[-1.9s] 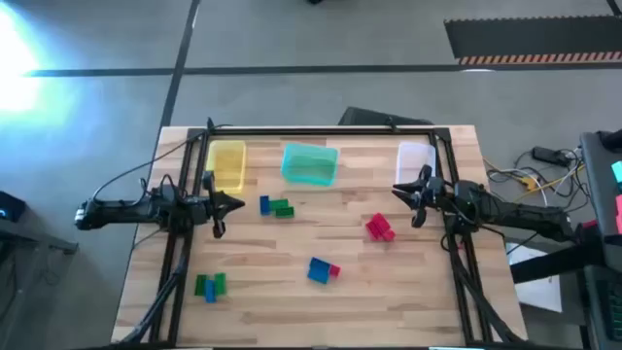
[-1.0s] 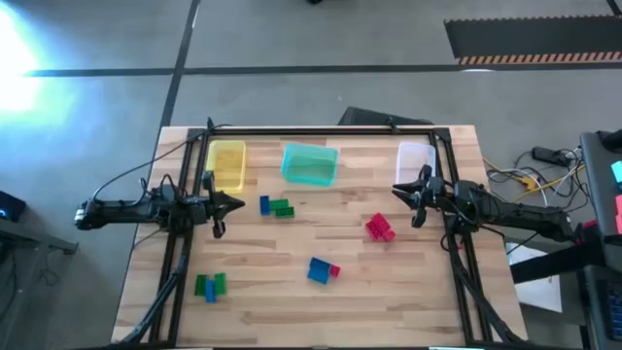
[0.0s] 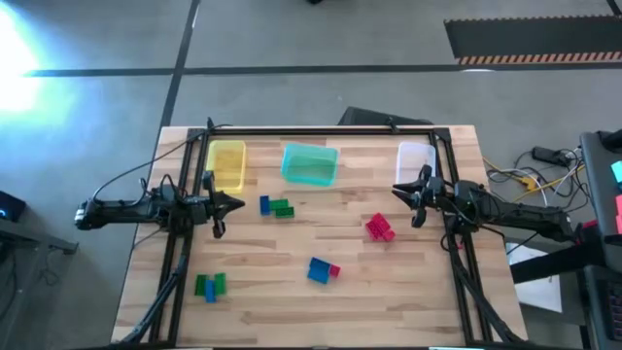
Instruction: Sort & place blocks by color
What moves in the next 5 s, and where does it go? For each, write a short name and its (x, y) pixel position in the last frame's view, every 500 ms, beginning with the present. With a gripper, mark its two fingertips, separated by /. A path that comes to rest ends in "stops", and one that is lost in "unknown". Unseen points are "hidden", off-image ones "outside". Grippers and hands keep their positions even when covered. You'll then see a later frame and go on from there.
robot's left gripper: (246, 206)/(246, 206) (246, 206)/(246, 206) (246, 201)/(246, 201) (246, 201)/(246, 201) (239, 208)/(239, 208) (227, 190)/(227, 190) (250, 162)/(250, 162) (270, 188)/(270, 188) (263, 208)/(263, 208) (262, 205)/(265, 206) (260, 205)/(273, 209)
robot's right gripper: (392, 193)/(392, 189) (392, 193)/(392, 189) (392, 192)/(392, 190) (392, 192)/(392, 190) (392, 190)/(393, 187) (399, 183)/(399, 179) (399, 182)/(400, 179) (396, 186)/(396, 182) stops

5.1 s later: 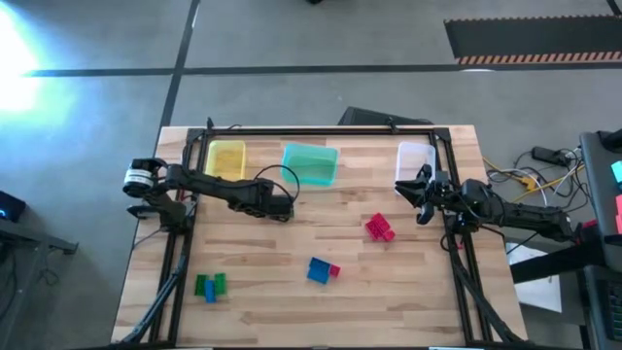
blue block: hidden hidden hidden hidden hidden (300, 177) (315, 165) (310, 160) (310, 163) hidden (307, 164)
robot's left gripper: (259, 205)/(273, 209) (255, 206)/(269, 210) (254, 208)/(266, 212) (255, 209)/(263, 211) (260, 204)/(267, 207) (289, 179)/(294, 186) (306, 159)/(306, 167) (303, 156)/(303, 163) (303, 157)/(304, 167) (308, 152)/(310, 163) (323, 179)/(325, 193)

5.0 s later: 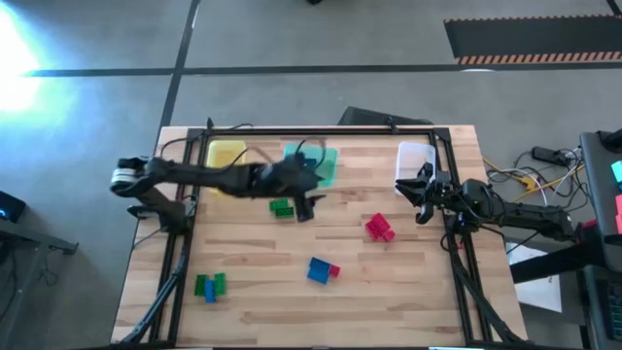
robot's left gripper: (323, 179)/(325, 193) (312, 190)/(314, 205) (308, 189)/(311, 204) (308, 188)/(312, 203) (309, 189)/(312, 204) (309, 188)/(312, 203) (306, 189)/(309, 204) (295, 186)/(298, 202) (290, 186)/(293, 202) stops
robot's right gripper: (394, 187)/(394, 184) (401, 178)/(401, 174) (389, 172)/(390, 169) (378, 194)/(378, 191) (372, 216)/(374, 213) (384, 231)/(387, 228) (374, 238)/(380, 232) (368, 237)/(379, 225) (360, 234)/(368, 226) stops

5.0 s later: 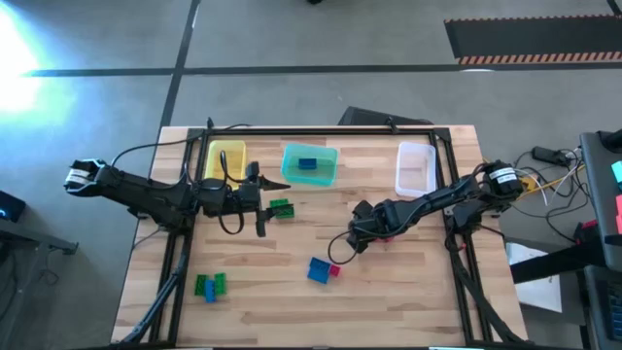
robot's left gripper: (290, 186)/(293, 202) (290, 186)/(293, 202) (290, 187)/(293, 202) (290, 187)/(293, 203) (290, 187)/(292, 203) (290, 188)/(292, 203) (290, 188)/(292, 203) (290, 188)/(292, 203) (290, 188)/(292, 203) (292, 190)/(294, 205) (297, 198)/(300, 211)
robot's right gripper: (359, 230)/(364, 225) (352, 236)/(356, 231) (364, 240)/(364, 225) (361, 237)/(362, 223) (359, 232)/(359, 226) (360, 207)/(362, 201) (393, 155)/(398, 151) (405, 156)/(411, 155) (400, 155)/(412, 152) (381, 165)/(393, 160) (360, 207)/(367, 196)

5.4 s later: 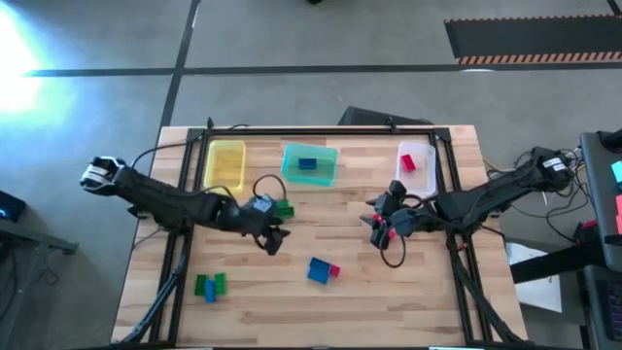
green block: (220, 284) (220, 284) (220, 284) (220, 284) (220, 284) (220, 284) (224, 284) (231, 272) (234, 215) (230, 163) (227, 160)
robot's left gripper: (284, 223)/(290, 232) (260, 258)/(269, 263) (226, 279)/(239, 283) (214, 273)/(232, 278) (210, 274)/(228, 279) (214, 276)/(231, 281) (220, 278)/(229, 280) (239, 272)/(247, 275) (249, 211)/(255, 216) (230, 153)/(236, 156) (225, 149)/(232, 152)

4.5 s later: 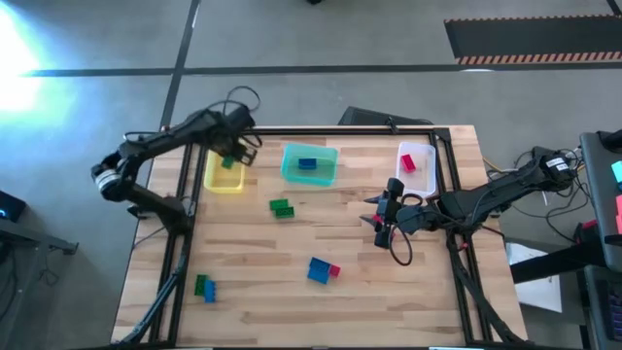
robot's left gripper: (229, 151)/(236, 154) (226, 150)/(232, 153) (224, 153)/(234, 158) (231, 148)/(241, 154) (253, 155)/(263, 163) (282, 169)/(291, 180) (276, 166)/(286, 177) stops
robot's right gripper: (361, 217)/(364, 202) (361, 217)/(364, 202) (361, 217)/(364, 202) (361, 217)/(364, 202) (367, 216)/(375, 206) (377, 216)/(387, 209) (382, 220)/(393, 213) (375, 224)/(386, 216) (377, 228)/(387, 220) (375, 229)/(384, 221) (370, 227)/(378, 221)

